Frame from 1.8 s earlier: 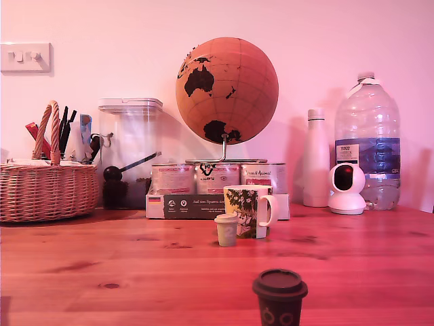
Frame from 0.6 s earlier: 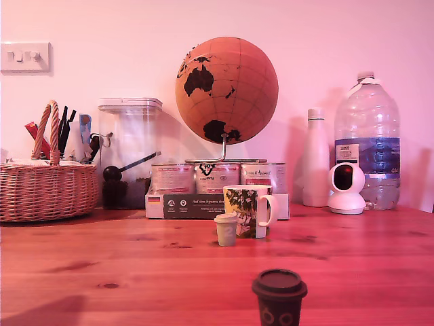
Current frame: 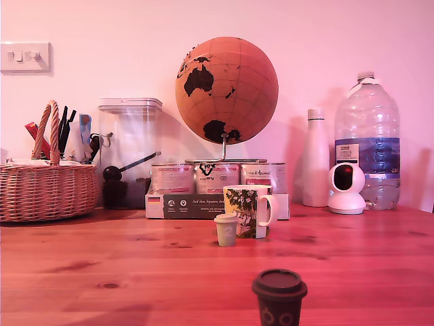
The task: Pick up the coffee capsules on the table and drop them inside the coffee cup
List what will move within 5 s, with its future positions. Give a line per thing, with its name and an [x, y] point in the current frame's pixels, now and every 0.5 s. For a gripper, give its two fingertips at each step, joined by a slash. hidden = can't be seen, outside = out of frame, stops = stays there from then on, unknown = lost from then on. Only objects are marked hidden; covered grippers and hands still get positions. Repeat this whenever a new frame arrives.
gripper: outside [25, 138]/[25, 137] [50, 149]/[56, 142] [83, 185]/[88, 179] [105, 216]/[110, 218] [173, 217]/[190, 220] [199, 248]/[221, 261] [244, 254]/[275, 270] [241, 280]/[277, 303] [237, 291]/[272, 316] [276, 300]/[321, 325]

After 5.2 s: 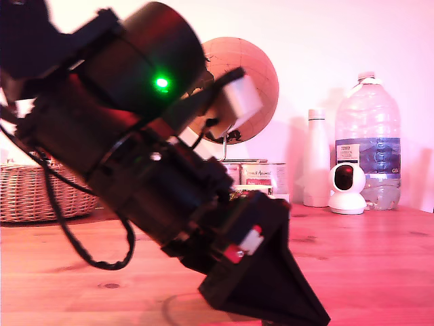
dark coffee capsule: [280, 305] [280, 305] [280, 305] [249, 241] [187, 195] [160, 180] [152, 158] [168, 112] [183, 113] [204, 112] [221, 113]
gripper: [279, 300]/[323, 325] [287, 310]/[310, 323] [279, 300]/[301, 312] [239, 232]/[258, 236] [194, 195]/[209, 197] [156, 182]/[170, 182] [155, 153]/[170, 151] [171, 113]/[185, 110] [186, 114]/[201, 112] [209, 111]/[223, 108] [226, 112]/[240, 109]

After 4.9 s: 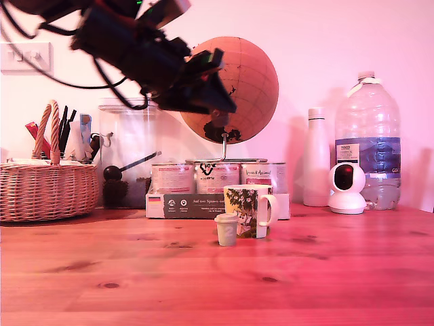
dark coffee capsule: [218, 111] [231, 120] [240, 135] [240, 154] [237, 167] hidden hidden hidden hidden hidden hidden
gripper: [223, 110]/[237, 107] [237, 130]/[251, 127] [242, 136]/[256, 133] [242, 158]/[255, 155] [239, 173]/[253, 170] [238, 175]/[252, 172] [234, 174]/[257, 170] [235, 176]/[253, 173] [238, 137]/[238, 137] [238, 136]/[238, 136] [225, 141]/[226, 141]

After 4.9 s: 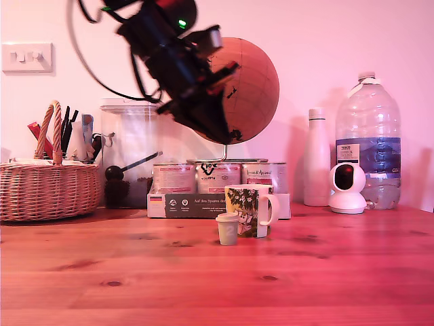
gripper: [230, 143]/[230, 142] [213, 107]/[213, 107] [193, 118]/[193, 118] [175, 144]/[175, 144] [156, 179]/[166, 175] [157, 161]/[189, 152] [162, 194]/[197, 190] [172, 206]/[210, 204] [186, 216]/[224, 214] [201, 229]/[238, 228] [210, 229]/[247, 228]

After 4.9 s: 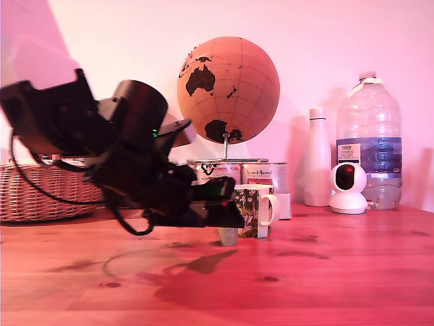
white coffee capsule: [227, 230] [227, 230] [229, 228] [228, 229] [224, 195] [220, 161] [221, 131] [226, 105] [236, 118] [245, 147] [249, 167]
gripper: [207, 226]/[244, 225] [217, 235]/[255, 234] [225, 234]/[244, 234] [227, 236]/[240, 236] [224, 196]/[236, 195] [219, 164]/[231, 162] [214, 153]/[227, 151] [222, 116]/[235, 113] [235, 118]/[247, 115] [244, 151]/[256, 149] [247, 183]/[258, 182]

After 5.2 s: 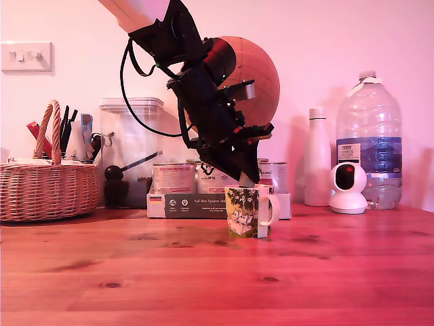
gripper: [247, 182]/[258, 182] [246, 183]/[260, 182] [240, 185]/[265, 184] [242, 154]/[246, 153] [217, 113]/[217, 113] [185, 125]/[185, 125] [161, 119]/[161, 119] [118, 130]/[118, 130] [55, 154]/[55, 154] [13, 153]/[13, 153] outside

